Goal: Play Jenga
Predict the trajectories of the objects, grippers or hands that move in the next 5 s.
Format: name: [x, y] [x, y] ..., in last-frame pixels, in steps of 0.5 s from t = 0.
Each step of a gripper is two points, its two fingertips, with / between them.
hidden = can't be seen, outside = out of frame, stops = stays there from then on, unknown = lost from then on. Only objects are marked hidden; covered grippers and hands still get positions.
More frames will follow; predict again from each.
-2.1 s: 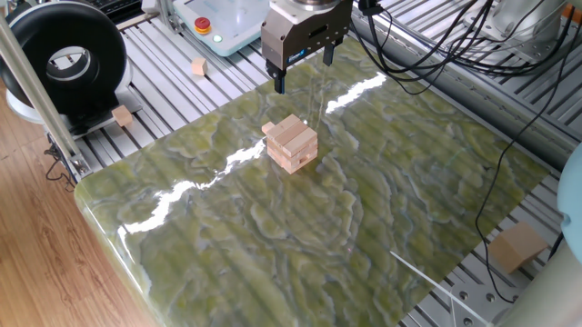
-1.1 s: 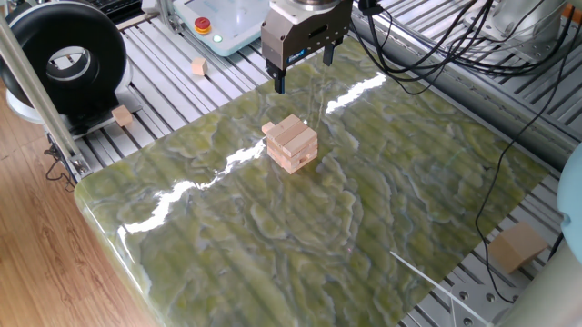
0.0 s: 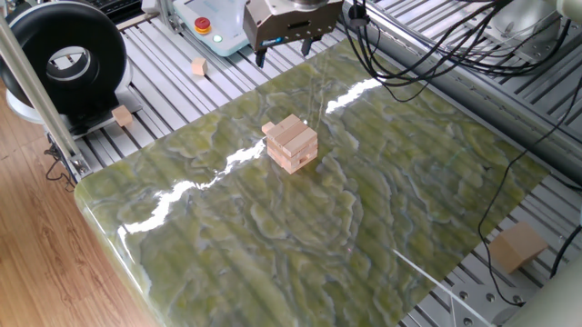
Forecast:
gripper: [280, 56]/[284, 56] [281, 55]/[285, 54] [285, 61]/[288, 60] [296, 80]/[299, 78] [304, 73]/[307, 71] [298, 72]/[302, 71] [295, 72]/[298, 71] [297, 72]/[300, 70] [295, 65]/[298, 64] stops

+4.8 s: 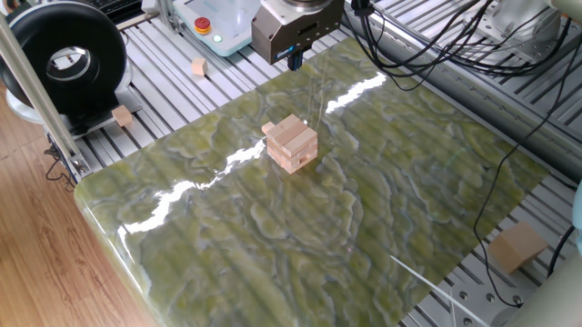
gripper: [293, 65]/[296, 63] [293, 65]/[296, 64] [287, 62]/[291, 60] [281, 59]/[284, 57] [283, 59]/[286, 57] [283, 62]/[286, 60] [275, 63]/[278, 61] [260, 66]/[263, 65] [255, 79]/[258, 77] [256, 89]/[259, 88] [254, 99]/[262, 96]

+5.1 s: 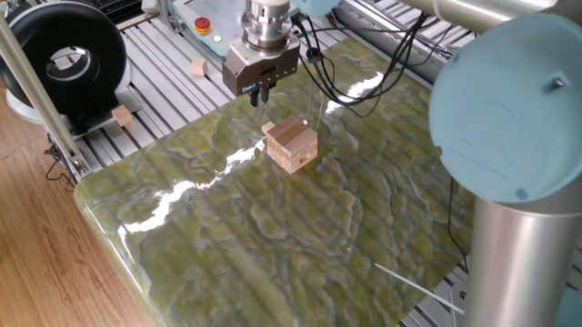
gripper: [255, 103]/[264, 100] [259, 113]/[276, 106] [260, 117]/[277, 109] [261, 121]/[277, 113] [262, 122]/[278, 114] [262, 123]/[278, 115] [263, 127]/[278, 118] [266, 129]/[274, 124] [266, 130]/[274, 126] [266, 129]/[274, 124] [265, 126]/[273, 122]

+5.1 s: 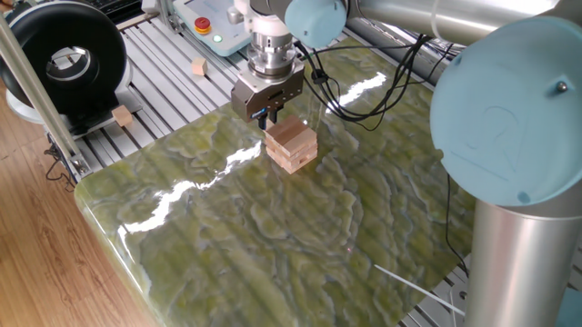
wooden Jenga block: [276, 134] [276, 134] [276, 134] [276, 134] [276, 135] [276, 135] [276, 134] [273, 132] [271, 130] stops

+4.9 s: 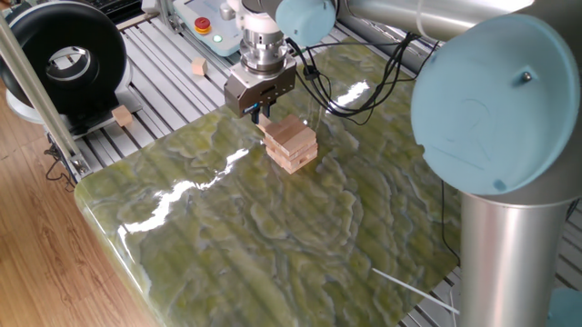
wooden Jenga block: [268, 127] [266, 124] [264, 121] [262, 119] [260, 118] [259, 117] [260, 118] [262, 119] [262, 119] [263, 118] [266, 116]
gripper: [257, 120]/[265, 116] [253, 116]/[261, 112] [250, 114]/[258, 110] [250, 111]/[258, 107] [249, 108]/[257, 104] [247, 108]/[255, 105] [248, 110]/[256, 106] [250, 111]/[258, 107] stops

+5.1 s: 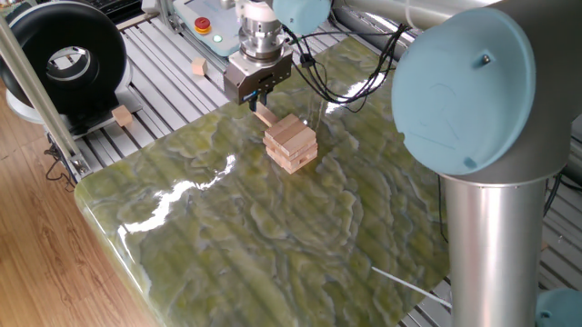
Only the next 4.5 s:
wooden Jenga block: [266, 115] [278, 113] [296, 111] [310, 112] [323, 115] [330, 120] [337, 122] stops
gripper: [254, 108]/[262, 104] [268, 105]/[275, 101] [284, 103]/[291, 99] [298, 105]/[304, 101] [309, 107]/[316, 103] [318, 112]/[325, 108] [326, 114]/[333, 110] stops

